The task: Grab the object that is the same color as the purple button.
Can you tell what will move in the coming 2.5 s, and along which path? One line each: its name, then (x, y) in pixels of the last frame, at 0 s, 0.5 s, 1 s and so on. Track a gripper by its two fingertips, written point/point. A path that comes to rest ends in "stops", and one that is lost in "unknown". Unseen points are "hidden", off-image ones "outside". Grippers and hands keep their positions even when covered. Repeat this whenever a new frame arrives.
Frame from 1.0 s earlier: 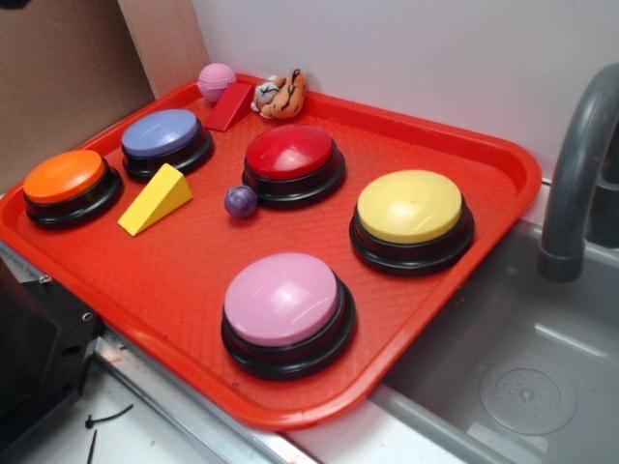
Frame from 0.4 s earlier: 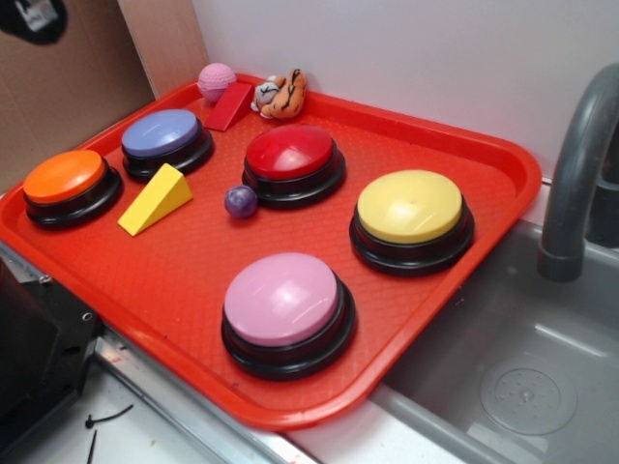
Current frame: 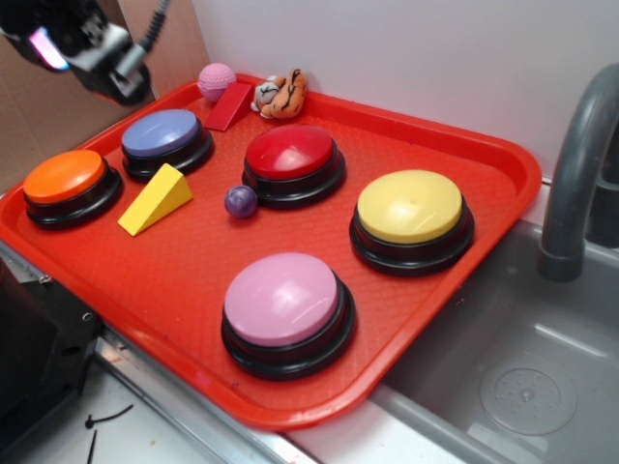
robot's right gripper: (68, 58)/(127, 80) (157, 127)/(215, 143) (208, 166)/(259, 183) (222, 194)/(271, 215) (231, 208)/(268, 224) (215, 172)/(248, 190)

